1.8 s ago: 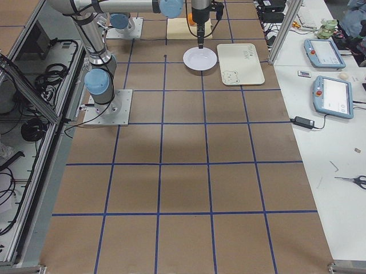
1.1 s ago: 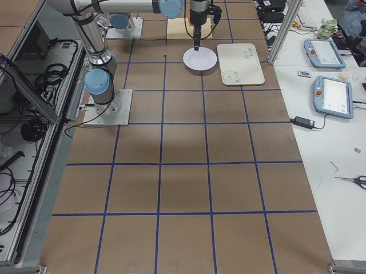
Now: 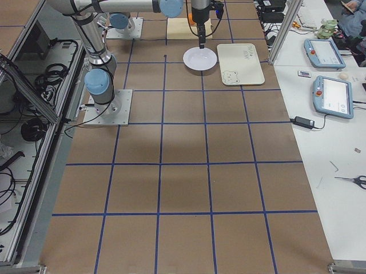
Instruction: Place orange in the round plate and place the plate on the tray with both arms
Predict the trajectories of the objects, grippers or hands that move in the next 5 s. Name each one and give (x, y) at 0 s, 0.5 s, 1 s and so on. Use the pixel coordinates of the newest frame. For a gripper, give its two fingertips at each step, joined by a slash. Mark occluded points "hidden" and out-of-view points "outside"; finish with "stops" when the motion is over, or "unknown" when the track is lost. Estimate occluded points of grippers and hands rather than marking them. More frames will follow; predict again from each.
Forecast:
robot's left gripper: outside outside outside outside outside outside outside outside (191, 2)/(193, 8) (192, 8)/(195, 14) (192, 13)/(194, 19)

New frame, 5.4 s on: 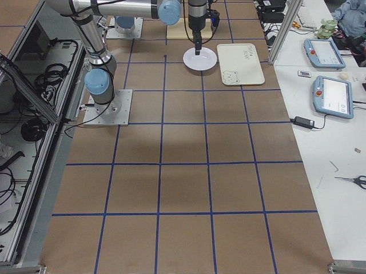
orange: hidden hidden (206, 21) (206, 29) (205, 45) (203, 58) (197, 60) (197, 60) (196, 59) hidden hidden
robot's left gripper: (192, 16)/(194, 22) (194, 17)/(196, 22) (204, 15)/(207, 19) (206, 30)/(211, 33) (203, 45)/(208, 48) (202, 47)/(209, 51) (208, 29)/(213, 35) (205, 5)/(210, 11) outside/(204, 0) outside outside
robot's right gripper: (195, 44)/(198, 55) (196, 44)/(198, 54) (196, 44)/(199, 54) (202, 41)/(205, 52) (203, 42)/(206, 52) (203, 42)/(206, 53) (203, 47)/(206, 58) (201, 55)/(203, 67) (200, 60)/(200, 72) (198, 61)/(197, 74) (197, 63)/(195, 75)

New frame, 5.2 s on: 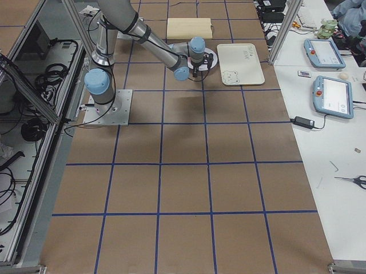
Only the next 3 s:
orange: hidden hidden hidden (233, 50) (235, 53) (236, 56) (237, 58)
white round plate: (201, 59) (203, 57) (207, 55) (224, 54) (233, 55) (240, 58) (243, 59)
robot's right gripper: (197, 64)/(195, 75) (197, 67)/(195, 73) (204, 63)/(204, 64) (219, 59)/(219, 60) (235, 63)/(235, 64) (240, 64)/(238, 73) (241, 66)/(240, 78)

